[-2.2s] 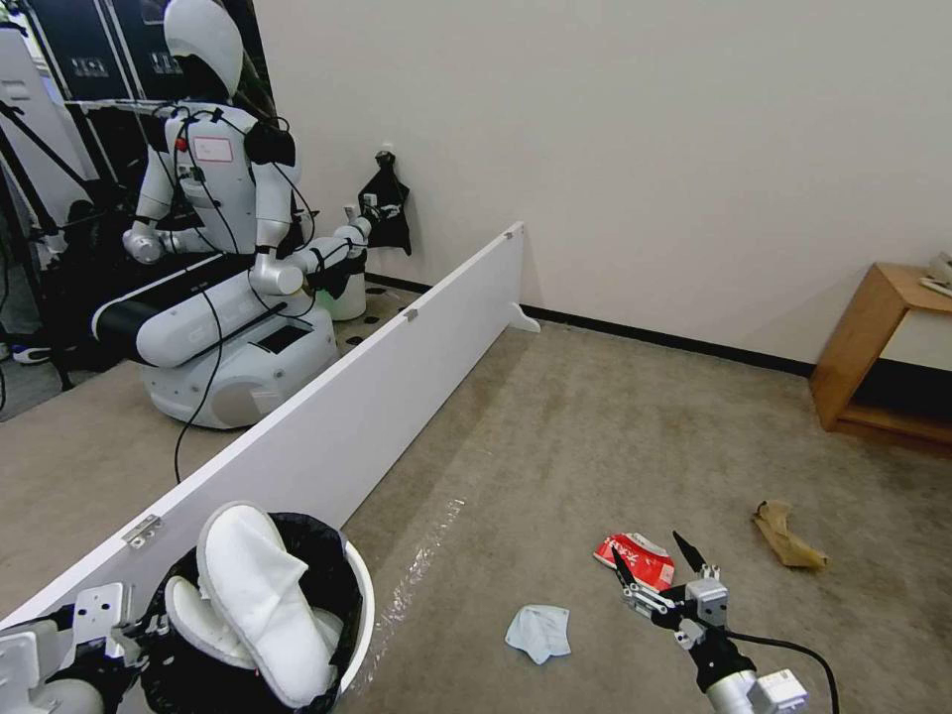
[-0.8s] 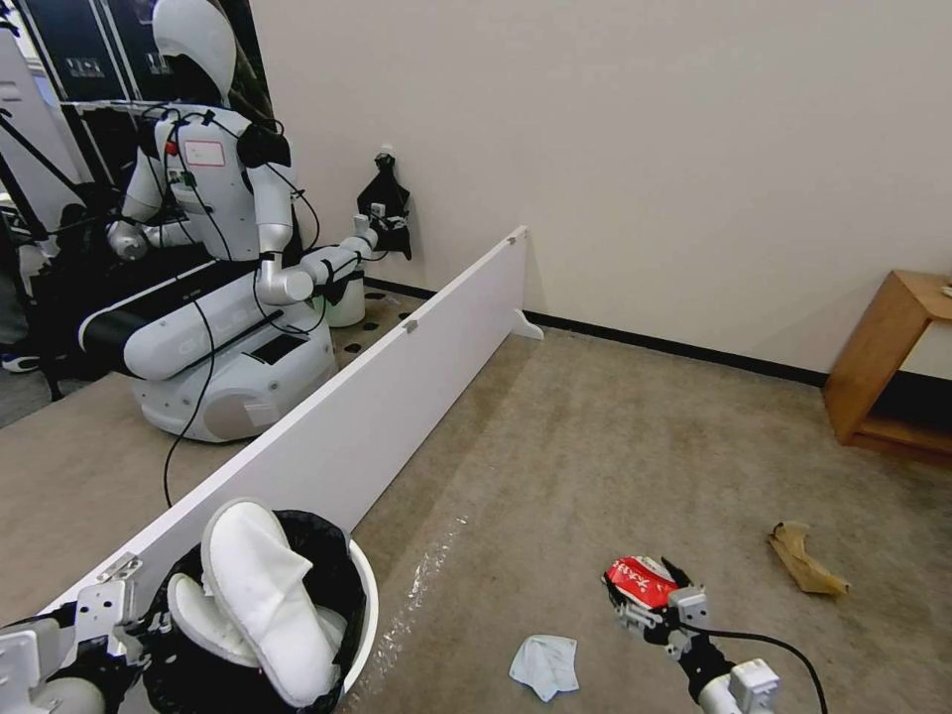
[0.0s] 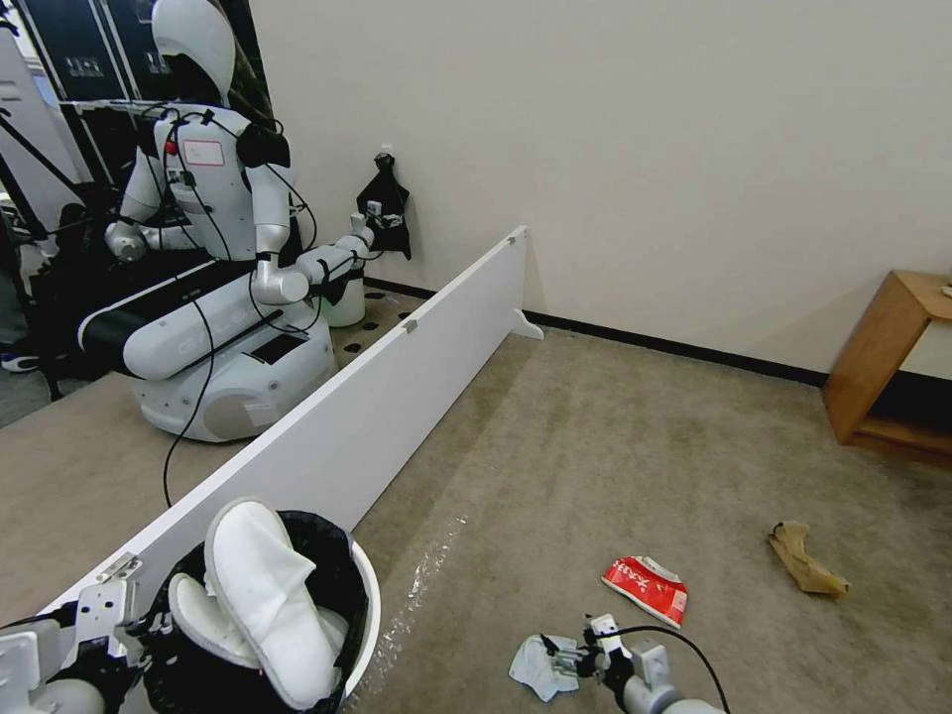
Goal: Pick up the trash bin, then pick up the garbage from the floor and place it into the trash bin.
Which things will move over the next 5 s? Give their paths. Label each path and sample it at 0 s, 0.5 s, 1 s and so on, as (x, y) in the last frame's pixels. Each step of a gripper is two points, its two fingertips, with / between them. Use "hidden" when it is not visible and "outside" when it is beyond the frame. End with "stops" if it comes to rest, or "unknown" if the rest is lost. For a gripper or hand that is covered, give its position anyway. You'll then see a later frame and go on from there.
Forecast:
white trash bin with black liner: (262, 620) (263, 620) (263, 619) (263, 617) (263, 616) (263, 615) (267, 614) (273, 614) (281, 614) (301, 614) (322, 614)
light blue face mask: (544, 665) (543, 665) (543, 666) (543, 666) (546, 664) (548, 662) (566, 618) (587, 563) (584, 509) (483, 460) (383, 410)
robot's left gripper: (176, 604)/(178, 604) (178, 604)/(180, 603) (176, 602)/(179, 602) (176, 601)/(178, 600) (176, 599)/(178, 598) (176, 596)/(178, 596) (176, 596)/(178, 596) (178, 597)/(181, 596) (203, 590)/(205, 589) (245, 572)/(247, 572) (250, 577)/(252, 577)
robot's right gripper: (587, 621)/(541, 641) (552, 637)/(508, 657) (560, 651)/(515, 668) (563, 657)/(518, 674) (564, 660)/(524, 676) (559, 664)/(544, 671) (574, 653)/(574, 653) (588, 595)/(588, 595) (605, 499)/(605, 499) (525, 403)/(525, 404) (373, 397)/(373, 397)

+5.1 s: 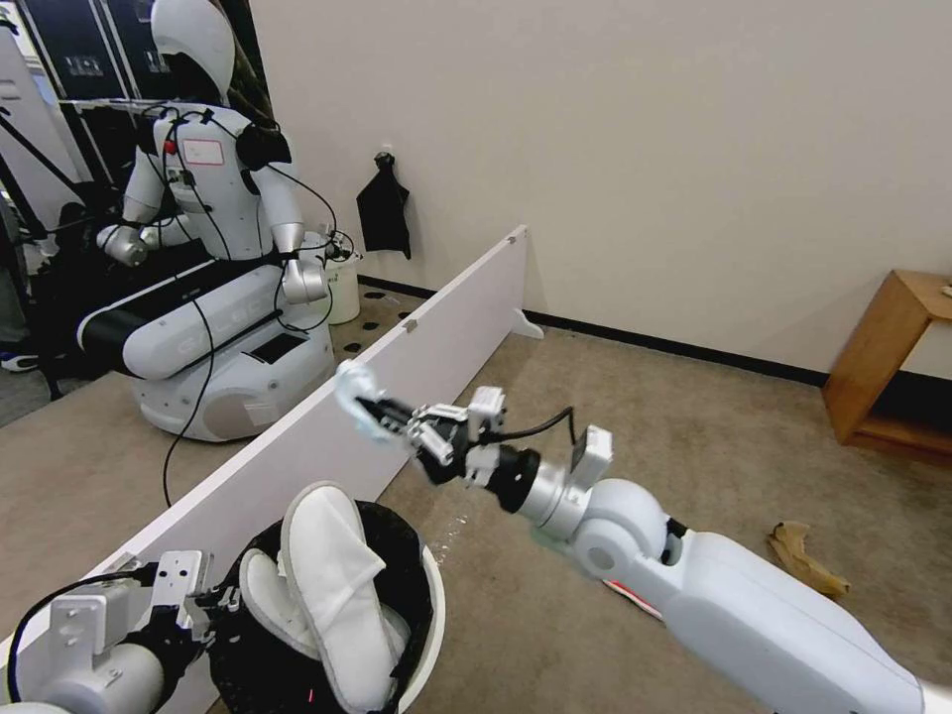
light blue face mask: (363, 400) (339, 470) (315, 540) (320, 583) (339, 607) (332, 605) (346, 614) (357, 623) (360, 633) (362, 634) (375, 624)
robot's right gripper: (358, 411)/(357, 411) (345, 465)/(344, 465) (328, 538)/(327, 538) (328, 577)/(328, 577) (345, 613)/(345, 613) (339, 608)/(339, 608) (357, 615)/(357, 616) (367, 621)/(367, 622) (371, 617)/(360, 628) (382, 601)/(343, 643) (396, 589)/(345, 649)

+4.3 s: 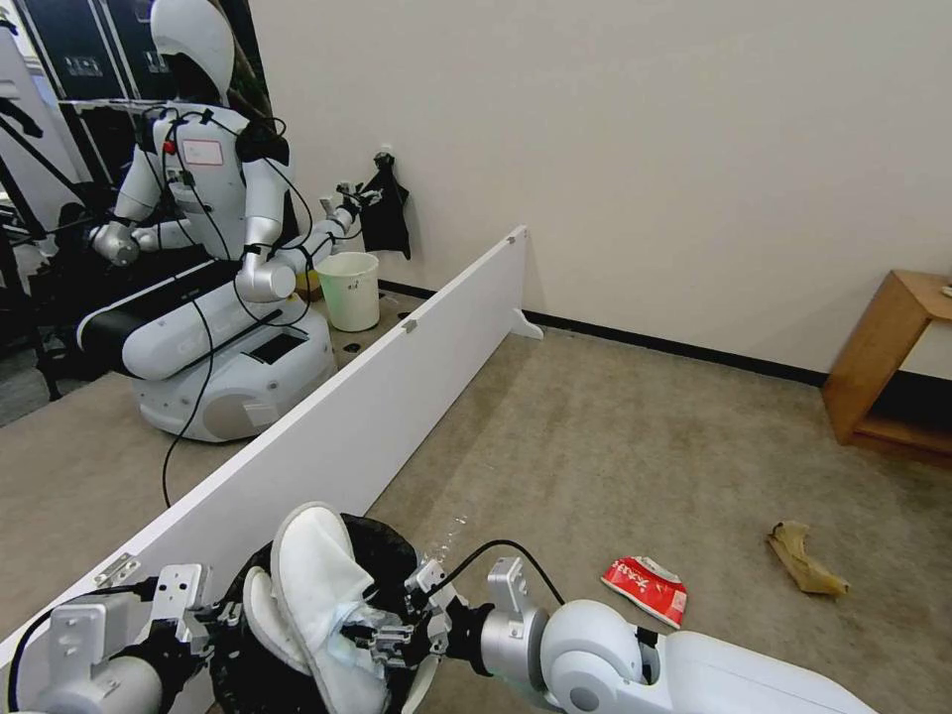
light blue face mask: (357, 638) (370, 628) (379, 623) (383, 626) (385, 619) (384, 618) (384, 617) (378, 620) (369, 622) stops
flattened red paper cup: (646, 591) (646, 591) (646, 591) (646, 591) (646, 591) (646, 591) (646, 591) (644, 591) (605, 574) (524, 557) (479, 552)
robot's left gripper: (250, 594)/(252, 594) (252, 594)/(254, 594) (251, 597)/(253, 597) (248, 597)/(249, 596) (250, 597)/(251, 597) (249, 600)/(251, 600) (245, 588)/(246, 588) (240, 590)/(242, 590) (235, 592)/(236, 592) (242, 595)/(243, 595) (232, 610)/(234, 610)
robot's right gripper: (377, 606)/(349, 634) (391, 593)/(340, 652) (400, 578)/(350, 640) (397, 585)/(346, 651) (388, 586)/(338, 654) (435, 491)/(388, 545) (675, 406)/(615, 433) (773, 484)/(696, 493) (829, 513)/(736, 513) (829, 538)/(733, 539) (797, 537)/(708, 546)

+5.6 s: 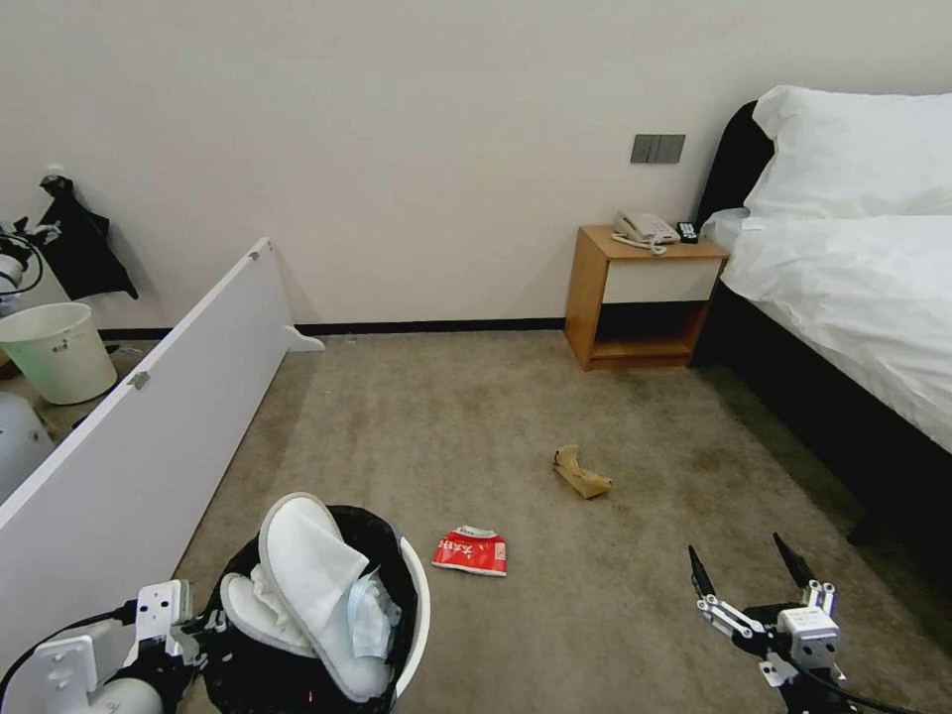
white trash bin with black liner: (315, 617) (308, 613) (301, 609) (283, 610) stops
light blue face mask: (372, 616) (365, 609) (357, 602) (341, 602) stops
flattened red paper cup: (472, 552) (470, 558) (469, 565) (469, 580) (472, 600) (472, 618) (473, 636) (473, 644) stops
robot's left gripper: (233, 599)/(234, 598) (236, 592)/(237, 592) (219, 589)/(220, 589) (199, 592)/(201, 591) stops
robot's right gripper: (778, 544)/(693, 555) (773, 550)/(691, 559) (772, 548)/(691, 557) (772, 544)/(692, 553) (772, 541)/(692, 550) (770, 540)/(691, 549) (768, 539)/(689, 548) (768, 536)/(689, 546) (750, 533)/(678, 547) (711, 551)/(652, 575) (700, 576)/(644, 599)

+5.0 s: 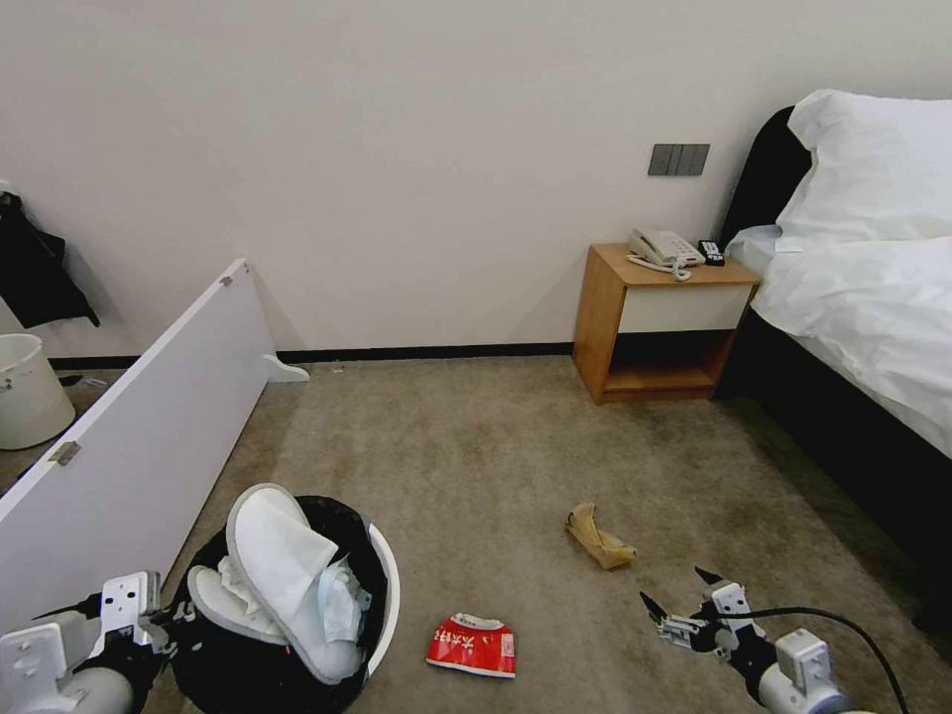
robot's right gripper: (700, 576)/(644, 599) (691, 575)/(637, 594) (687, 577)/(634, 594) (685, 577)/(633, 593) (676, 574)/(625, 591) (666, 574)/(617, 593) (650, 570)/(604, 593) (617, 569)/(577, 599) (593, 572)/(555, 604) (579, 577)/(544, 611) (554, 593)/(523, 632)

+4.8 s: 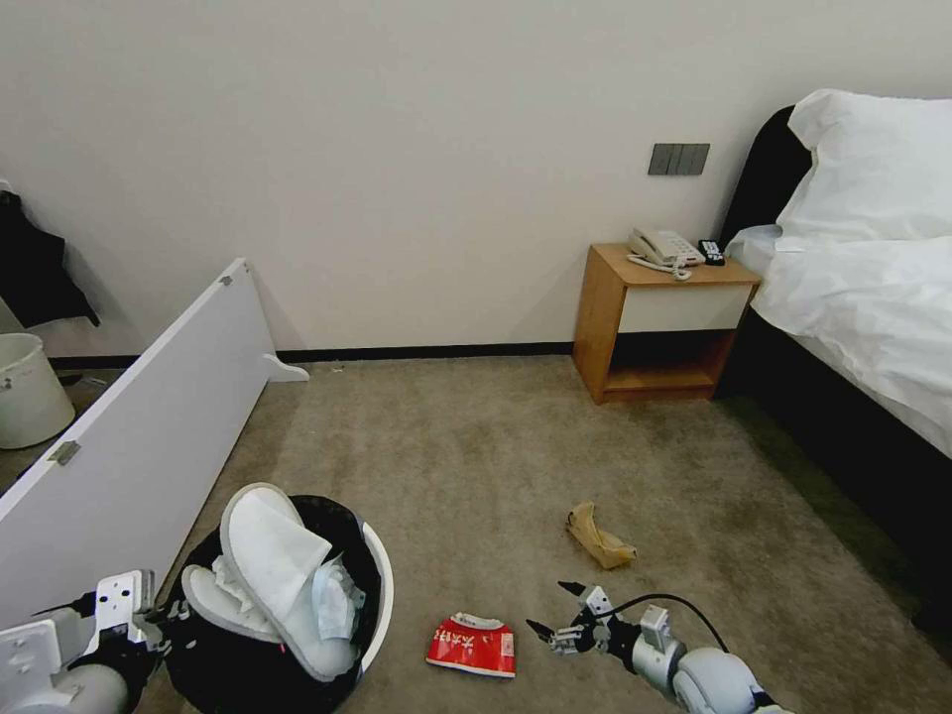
white trash bin with black liner: (278, 608) (277, 608) (277, 608) (278, 607) (279, 607) (280, 606) (281, 605) (281, 604) (281, 604) (286, 604) (315, 608)
light blue face mask: (336, 599) (336, 599) (336, 599) (337, 599) (339, 598) (340, 597) (340, 596) (341, 595) (341, 595) (344, 596) (373, 610)
flattened red paper cup: (473, 646) (473, 646) (473, 646) (473, 646) (473, 646) (473, 646) (473, 646) (472, 648) (472, 650) (483, 618) (570, 512)
robot's left gripper: (194, 592)/(196, 592) (192, 593)/(194, 592) (192, 593)/(193, 592) (193, 592)/(194, 592) (194, 592)/(195, 591) (192, 588)/(194, 588) (194, 588)/(196, 588) (194, 589)/(196, 588) (194, 589)/(195, 589) (199, 588)/(200, 588) (235, 580)/(237, 579)
robot's right gripper: (565, 586)/(532, 623) (552, 600)/(522, 639) (530, 599)/(502, 639) (515, 591)/(486, 631) (503, 591)/(475, 631) (494, 597)/(467, 637) (491, 603)/(465, 643) (479, 621)/(467, 641) (474, 635)/(474, 635) (486, 603)/(486, 603) (580, 498)/(580, 499)

